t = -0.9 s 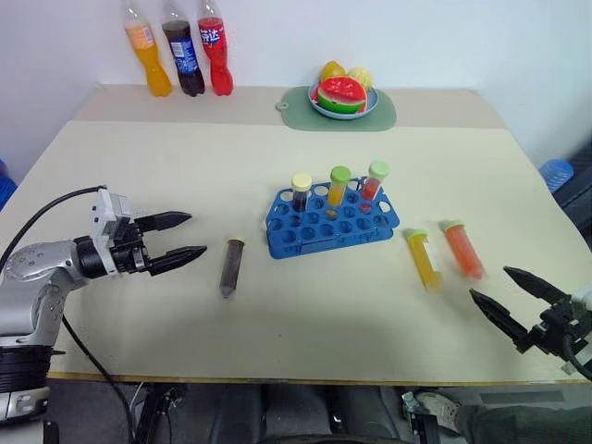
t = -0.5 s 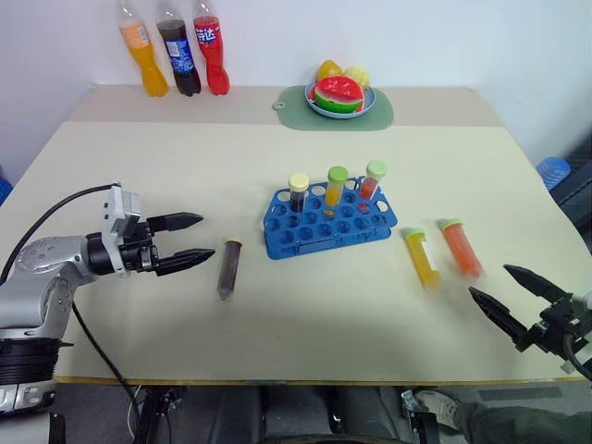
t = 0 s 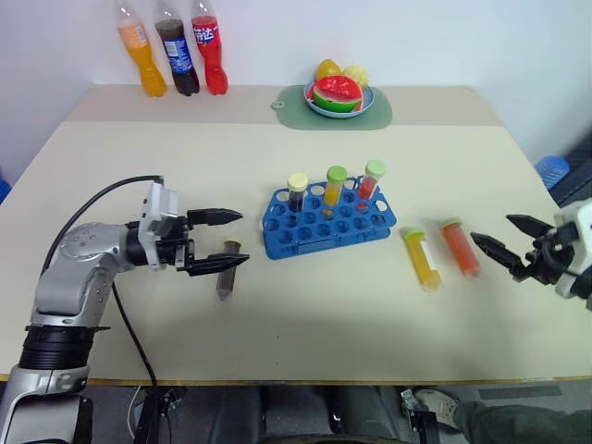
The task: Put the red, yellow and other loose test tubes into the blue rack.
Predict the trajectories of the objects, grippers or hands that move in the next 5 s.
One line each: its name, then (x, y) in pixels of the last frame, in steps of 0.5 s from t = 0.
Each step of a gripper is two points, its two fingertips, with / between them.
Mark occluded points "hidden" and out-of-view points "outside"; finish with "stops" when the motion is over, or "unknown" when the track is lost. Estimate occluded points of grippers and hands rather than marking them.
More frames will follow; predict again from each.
red test tube with green cap: (462, 248) (462, 247) (469, 243) (423, 198) (384, 189) (384, 196) (382, 208) stops
yellow test tube with green cap: (422, 258) (422, 258) (422, 258) (422, 258) (422, 258) hidden (422, 258) (422, 258) (413, 256) (401, 254) (363, 214)
left gripper: (243, 216)/(250, 256) (252, 231)/(256, 276) (247, 239)/(254, 283) (260, 225)/(268, 269) (265, 216)/(273, 259) (264, 217)/(274, 259) (267, 220)/(278, 263) (279, 240)/(281, 287) (281, 243)/(283, 291) (280, 242)/(285, 290) (272, 239)/(278, 281)
right gripper: (470, 233)/(506, 216) (452, 231)/(458, 228) (452, 239)/(461, 234) (409, 192)/(424, 185) (371, 180)/(390, 173) (364, 196)/(388, 187) (383, 227)/(411, 210) (403, 241)/(429, 231) (400, 251)/(420, 239) (391, 261)/(405, 244) (352, 219)/(372, 206)

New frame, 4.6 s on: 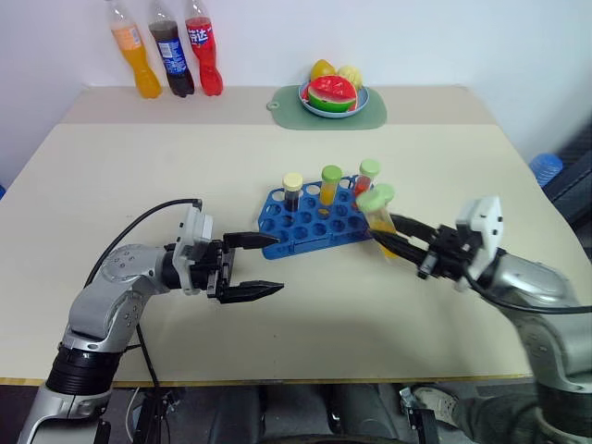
yellow test tube with green cap: (380, 225) (359, 211) (338, 198) (335, 201) (339, 208) (348, 218) stops
dark test tube with cream cap: (228, 267) (228, 267) (228, 267) (228, 267) (228, 267) (228, 267) (228, 267) (232, 266) (239, 251) (276, 199) (290, 208)
left gripper: (280, 241)/(285, 285) (269, 238)/(276, 280) (258, 236)/(267, 276) (256, 235)/(265, 273) (246, 227)/(262, 259) (222, 211)/(250, 230) (228, 241)/(231, 247) (241, 247)/(248, 255) (249, 228)/(252, 238) (280, 175)/(289, 188) (294, 182)/(306, 200)
right gripper: (367, 230)/(387, 215) (348, 216)/(368, 203) (329, 202)/(349, 192) (325, 204)/(344, 196) (332, 218)/(353, 207) (350, 250)/(372, 228) (374, 295)/(384, 260) (367, 299)/(376, 264) (366, 294)/(378, 261) (363, 275)/(382, 248) (367, 274)/(388, 248)

